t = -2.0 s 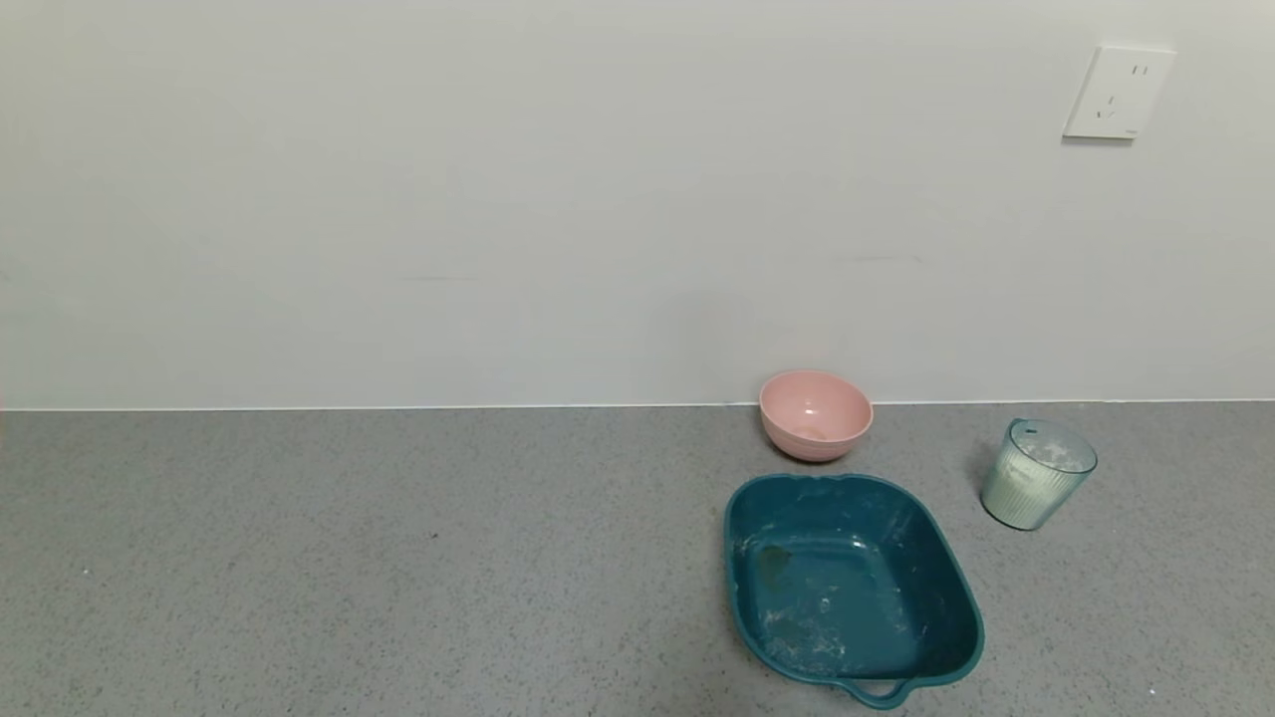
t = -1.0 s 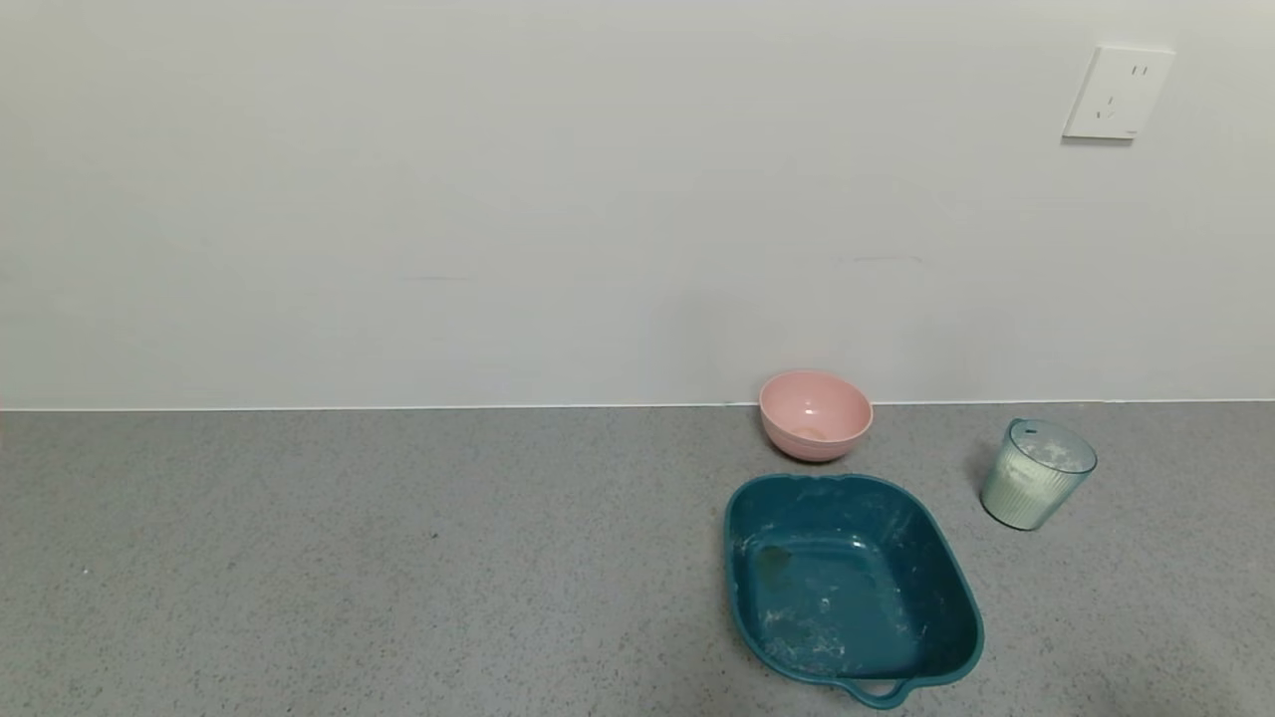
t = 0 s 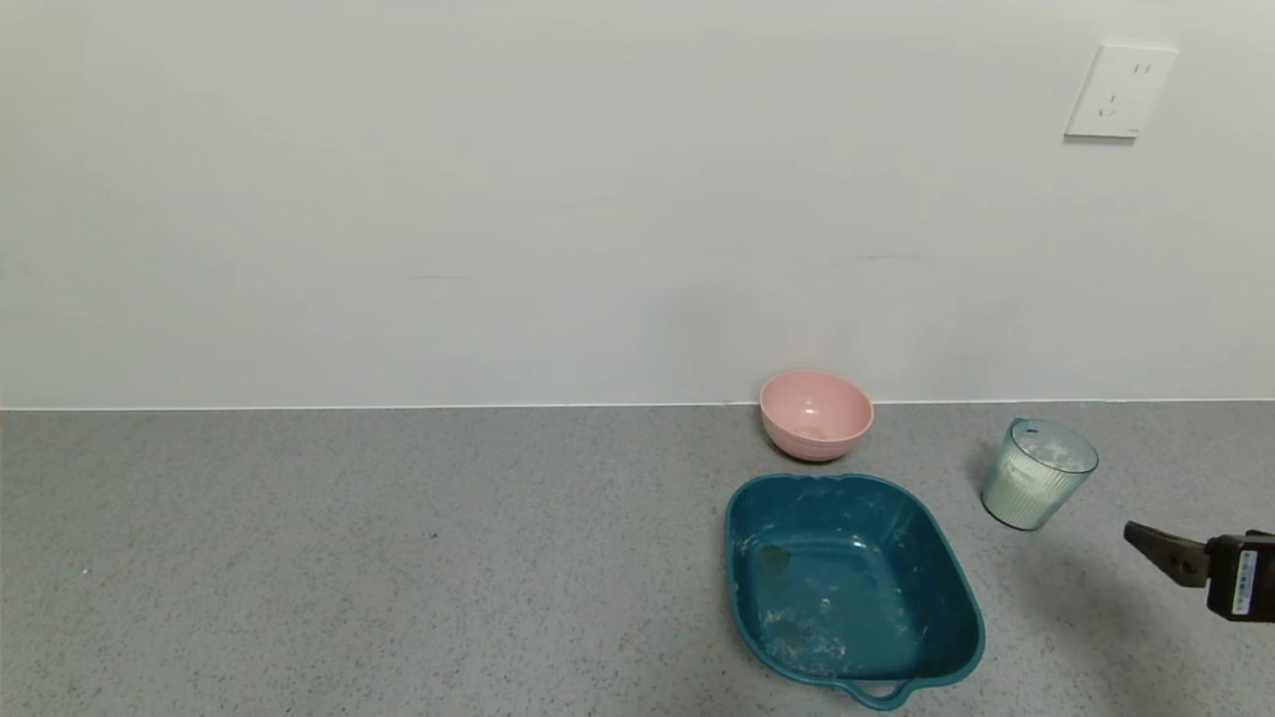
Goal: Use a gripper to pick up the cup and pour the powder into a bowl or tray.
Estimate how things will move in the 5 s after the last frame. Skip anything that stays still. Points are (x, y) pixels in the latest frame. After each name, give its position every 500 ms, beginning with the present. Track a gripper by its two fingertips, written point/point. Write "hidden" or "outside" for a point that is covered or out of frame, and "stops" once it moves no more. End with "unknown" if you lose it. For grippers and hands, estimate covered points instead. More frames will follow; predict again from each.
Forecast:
clear cup of white powder: (1038, 474) (1038, 474) (1038, 474) (1038, 474) (1038, 474) (1039, 474) (1041, 474) (1043, 466) (1045, 450) (1047, 433) (1049, 402)
robot's right gripper: (1134, 531)/(1254, 539) (1077, 523)/(1181, 531) (1035, 514)/(1128, 523) (1012, 518)/(1098, 527) (1004, 487)/(1086, 496) (995, 475)/(1074, 484) (990, 474)/(1068, 482) (996, 476)/(1057, 482) (999, 464)/(1061, 468) (999, 446)/(1061, 447) (1005, 414)/(1070, 408)

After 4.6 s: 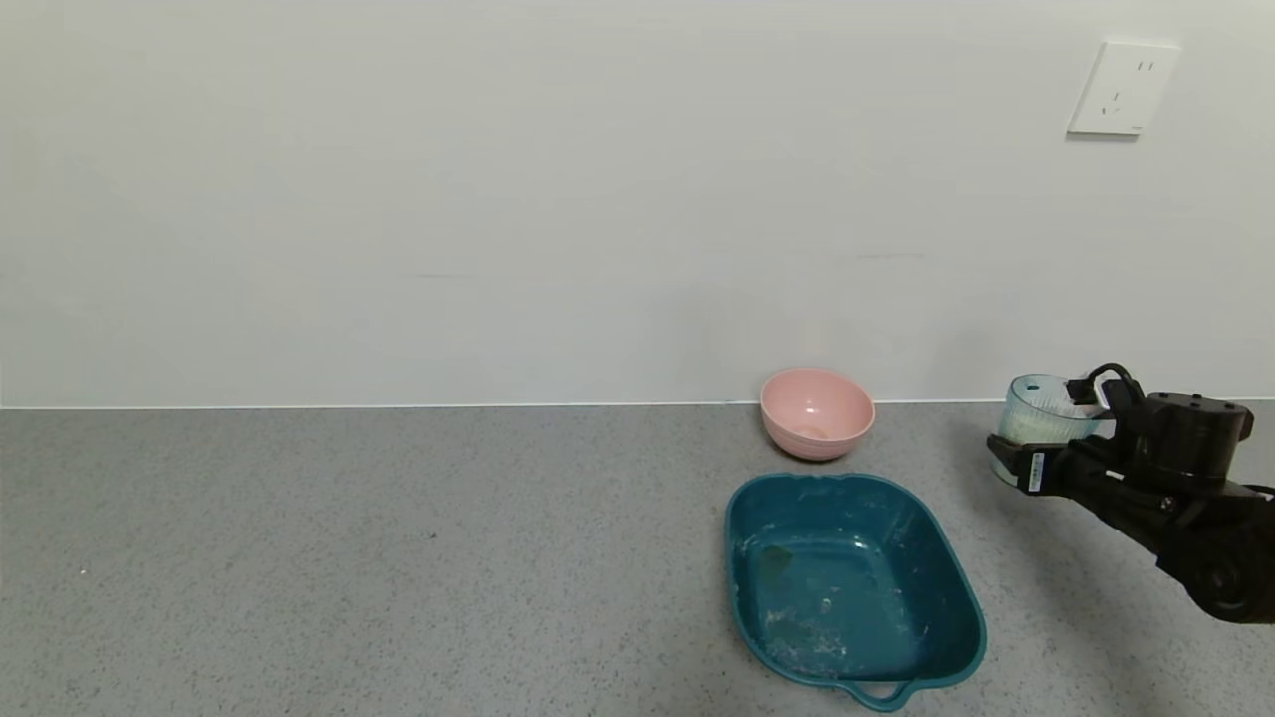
clear cup of white powder: (1048, 430) (1050, 395) (1025, 379) (983, 375) (944, 378) (934, 377) (923, 376) (910, 372) (897, 365) (888, 368) (879, 366)
robot's right gripper: (999, 440)/(1063, 440) (1005, 408)/(1069, 400) (991, 397)/(1052, 378) (956, 391)/(1012, 364) (927, 398)/(978, 366) (910, 405)/(958, 369) (915, 404)/(956, 360) (916, 402)/(949, 352) (910, 395)/(937, 343) (906, 396)/(925, 341) (903, 391)/(918, 336)

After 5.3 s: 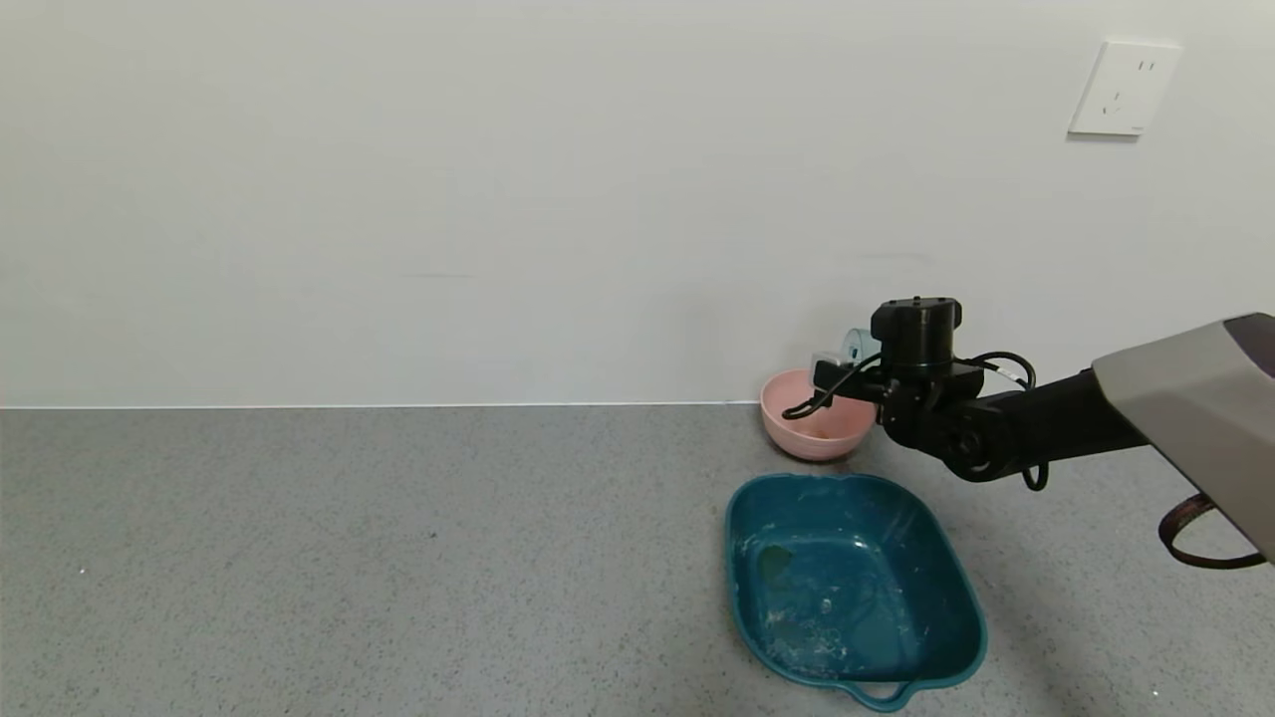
clear cup of white powder: (875, 364) (869, 370) (871, 368) (868, 372) (865, 370) (861, 370) (861, 370) (864, 370) (875, 377) (888, 386) (910, 391)
robot's right gripper: (900, 387)/(912, 332) (900, 392)/(905, 337) (900, 384)/(900, 329) (897, 387)/(893, 333) (893, 384)/(886, 331) (891, 385)/(882, 331) (892, 385)/(881, 332) (894, 383)/(883, 330) (901, 395)/(899, 341) (905, 412)/(923, 358) (904, 421)/(948, 379)

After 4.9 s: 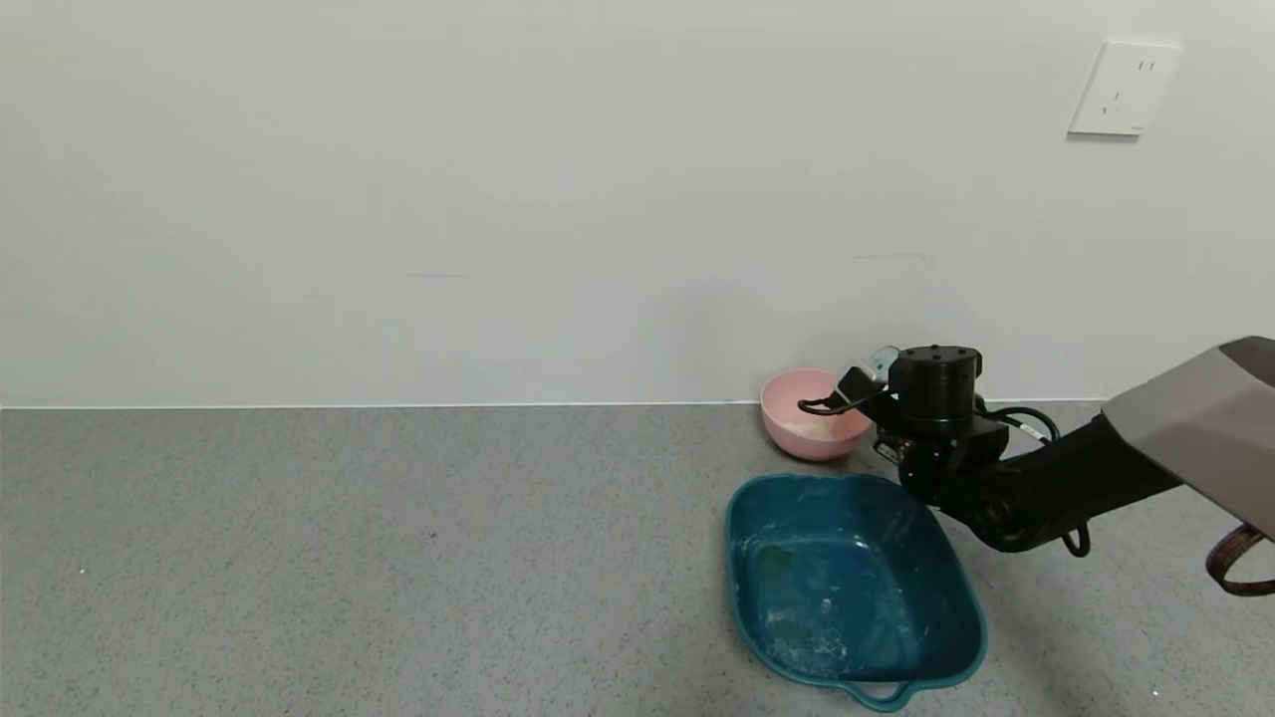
clear cup of white powder: (904, 390) (943, 397) (992, 384) (1023, 355) (1032, 356) (1016, 378) (992, 404) (989, 422) (986, 439) stops
robot's right gripper: (904, 419)/(944, 375) (930, 418)/(991, 391) (954, 394)/(1025, 393) (978, 366)/(1054, 374) (989, 368)/(1065, 376) (979, 384)/(1049, 395) (960, 407)/(1026, 418) (952, 425)/(1014, 435) (951, 436)/(1014, 446) (945, 437)/(1018, 448) (947, 447)/(1026, 457)

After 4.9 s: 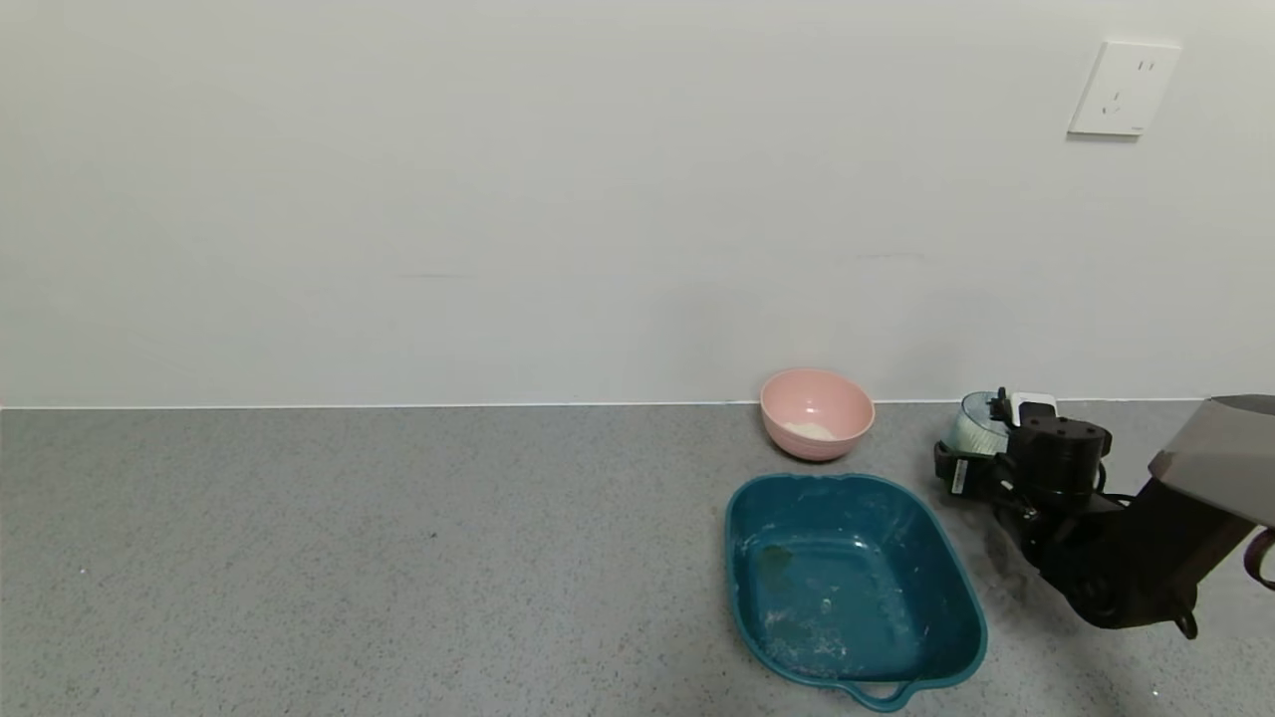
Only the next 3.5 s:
robot's right gripper: (945, 445)/(1023, 456) (971, 450)/(1059, 458) (1053, 460)/(1162, 465) (1257, 526)/outside outside outside outside outside/(1214, 614)

